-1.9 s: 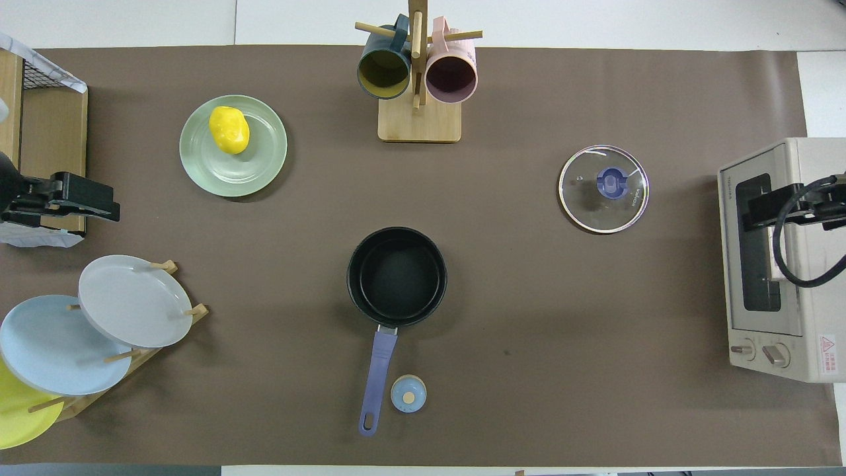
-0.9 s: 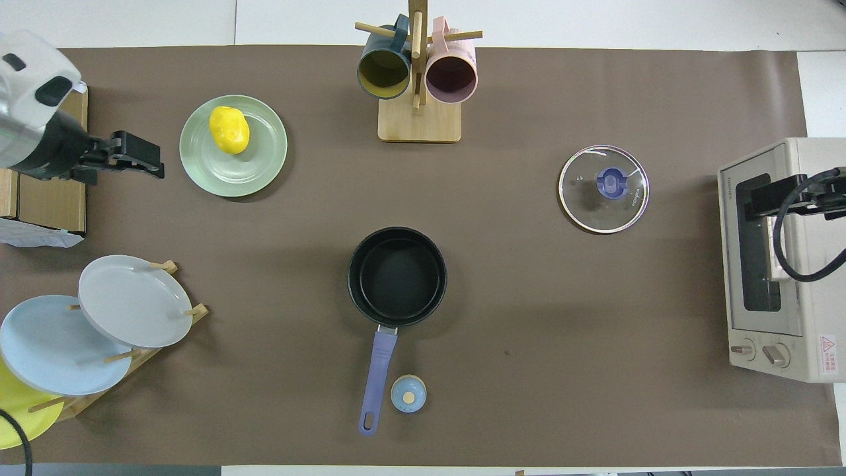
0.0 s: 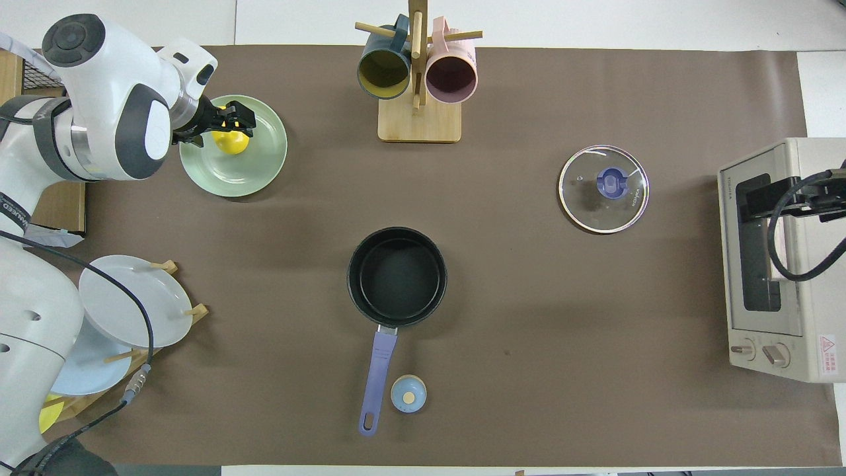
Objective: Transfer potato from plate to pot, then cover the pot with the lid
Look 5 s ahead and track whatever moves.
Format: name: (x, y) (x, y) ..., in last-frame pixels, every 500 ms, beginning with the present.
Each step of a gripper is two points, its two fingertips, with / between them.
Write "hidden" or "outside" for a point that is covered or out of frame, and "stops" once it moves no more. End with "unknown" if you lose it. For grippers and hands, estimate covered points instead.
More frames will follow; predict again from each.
yellow potato: (229, 130) (229, 130) (229, 130) (229, 129) (227, 127) (206, 120) (286, 185) hidden hidden hidden hidden
robot's left gripper: (247, 129)/(201, 140) (252, 130)/(208, 141) (254, 133)/(211, 145) (254, 137)/(217, 147) (249, 136)/(223, 143) (232, 134)/(200, 143) (353, 221)/(318, 232) (406, 271)/(375, 278) (408, 273)/(378, 280) (415, 280)/(386, 286) (420, 290)/(392, 294)
robot's right gripper: (819, 213)/(746, 214) (816, 211)/(743, 213) (772, 193)/(704, 197) (678, 168)/(622, 175) (647, 175)/(597, 182) (631, 176)/(585, 183) (630, 176)/(585, 186) (628, 177)/(590, 186) stops

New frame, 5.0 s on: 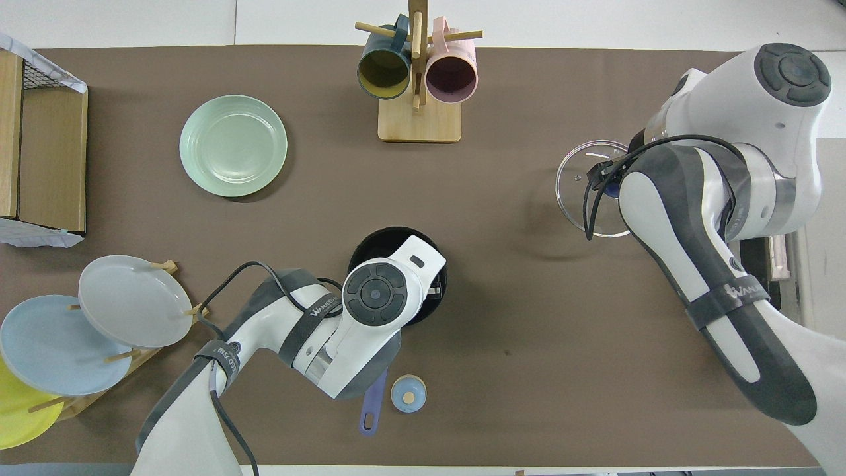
glass lid with blue knob: (603, 189) (592, 193) (582, 196) (477, 218) hidden hidden hidden hidden hidden hidden (395, 275)
robot's left gripper: (419, 290)/(391, 294) (425, 281)/(379, 285) (399, 255)/(347, 263) (293, 201)/(231, 215) (128, 200)/(60, 203) (99, 213)/(24, 214) (105, 192)/(32, 193) (121, 201)/(50, 201) (122, 206)/(51, 207) stops
robot's right gripper: (627, 175)/(594, 184) (615, 180)/(581, 188) (592, 185)/(557, 192) (487, 217)/(449, 217) (402, 268)/(364, 267) (408, 264)/(371, 263) (411, 265)/(375, 263) (407, 273)/(371, 270) stops

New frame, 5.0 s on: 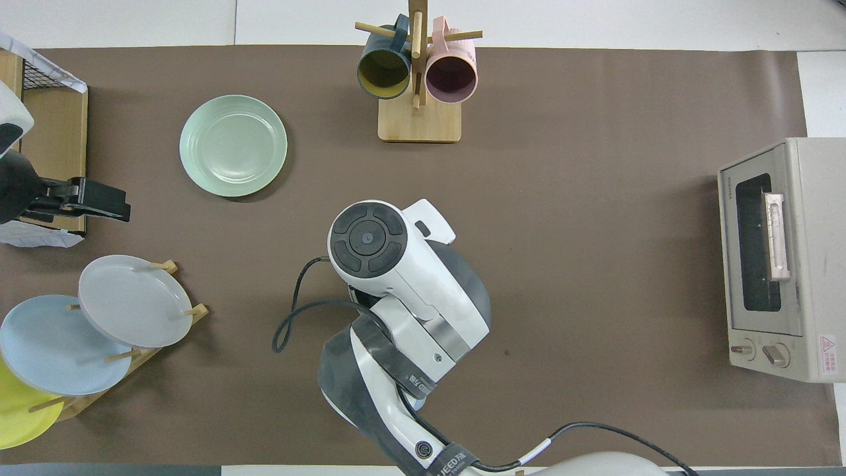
robot's right gripper: (413, 277)/(377, 273) (412, 274)/(377, 270) (417, 269)/(375, 264) (474, 219)/(416, 211) (640, 188)/(573, 181) (776, 205)/(698, 209) (809, 219)/(731, 224) (816, 220)/(739, 224) (831, 220)/(752, 222) stops

